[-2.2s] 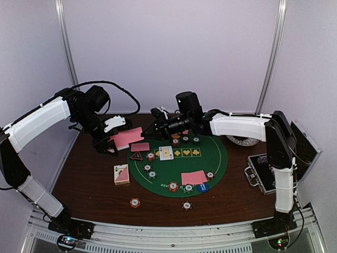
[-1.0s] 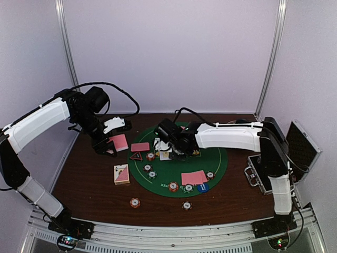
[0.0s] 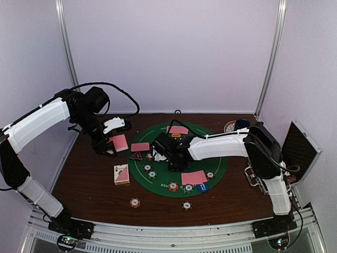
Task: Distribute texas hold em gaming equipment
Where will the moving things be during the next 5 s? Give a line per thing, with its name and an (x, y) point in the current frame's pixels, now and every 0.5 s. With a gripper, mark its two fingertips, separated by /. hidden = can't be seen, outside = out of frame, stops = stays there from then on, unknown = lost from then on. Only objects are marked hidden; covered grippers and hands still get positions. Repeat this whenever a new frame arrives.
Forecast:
red-backed court playing card: (117, 143) (117, 143) (117, 142) (118, 141) (118, 140) (118, 140) (122, 139) (125, 138) (126, 137) (143, 130) (156, 124)
robot's right gripper: (176, 162)/(177, 142) (170, 128)/(188, 115) (142, 129)/(158, 133) (130, 134)/(142, 145) (121, 137)/(131, 149) (115, 137)/(123, 149) (124, 137)/(129, 146) (126, 134)/(130, 142) (130, 136)/(131, 139) (138, 130)/(138, 130) (171, 124)/(171, 124)

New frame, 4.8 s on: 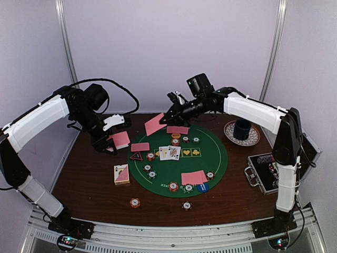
red-backed court playing card: (156, 124) hidden hidden hidden (182, 155) stops
robot's right gripper: (160, 124)/(160, 124) (182, 140)/(182, 140) (183, 149)/(183, 149) (183, 162)/(185, 149) (175, 140)/(190, 123) (143, 130)/(160, 134) (129, 131)/(142, 143) (124, 135)/(135, 148) (117, 136)/(127, 149) (119, 138)/(126, 149) (126, 136)/(130, 144)

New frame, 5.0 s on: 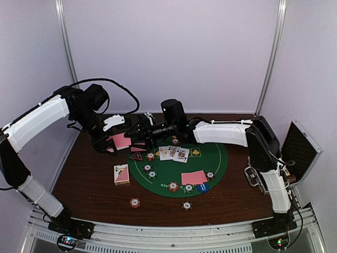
red-backed playing card: (121, 140) (121, 140) (122, 139) (124, 139) (124, 138) (126, 138) (148, 134) (175, 134) (192, 145) (195, 150) (194, 152)
robot's right gripper: (126, 136)/(130, 144) (122, 136)/(129, 147) (119, 141)/(125, 150) (127, 138)/(132, 145) (131, 137)/(132, 139) (132, 138)/(132, 138) (152, 130)/(152, 130) (187, 133)/(187, 133) (199, 146)/(199, 146) (202, 148)/(205, 150) (194, 136)/(203, 141)

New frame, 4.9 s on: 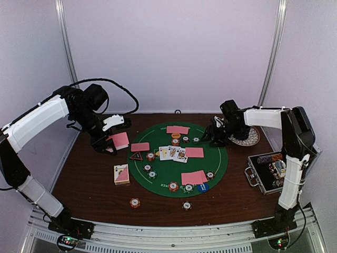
deck of red-backed cards: (118, 141) (120, 140) (121, 139) (121, 138) (122, 138) (122, 139) (121, 139) (121, 139) (117, 142) (102, 158) (98, 169)
red-backed playing card: (118, 140) (121, 139) (122, 138) (122, 137) (124, 137) (127, 136) (129, 135) (144, 130) (182, 133) (190, 151) (194, 160)
robot's left gripper: (113, 143)/(116, 154) (115, 143)/(118, 154) (116, 141)/(119, 152) (117, 140)/(120, 150) (117, 140)/(119, 150) (117, 140)/(119, 151) (117, 141)/(119, 152) (117, 140)/(119, 151) (113, 143)/(116, 153) (94, 157)/(98, 167) (93, 171)/(96, 181)
robot's right gripper: (200, 141)/(209, 145) (150, 132)/(160, 139) (130, 132)/(139, 142) (122, 134)/(130, 145) (123, 135)/(129, 145) (129, 134)/(133, 141) (132, 134)/(132, 135) (147, 128)/(147, 128) (187, 132)/(187, 132) (193, 150)/(193, 150) (197, 157)/(201, 159)

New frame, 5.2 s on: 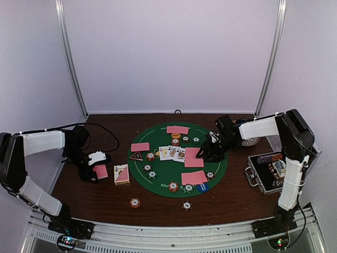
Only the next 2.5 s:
deck of red-backed cards: (98, 172) (101, 177) stops
robot's left gripper: (95, 171)/(97, 182) (98, 174)/(99, 185) (98, 165)/(100, 180) (93, 130)/(104, 139) (95, 141)/(109, 145) (89, 145)/(104, 149)
robot's right gripper: (197, 157)/(204, 161) (197, 145)/(210, 151) (202, 140)/(218, 145) (236, 135)/(255, 136) (258, 136)/(277, 139) (254, 138)/(273, 140)

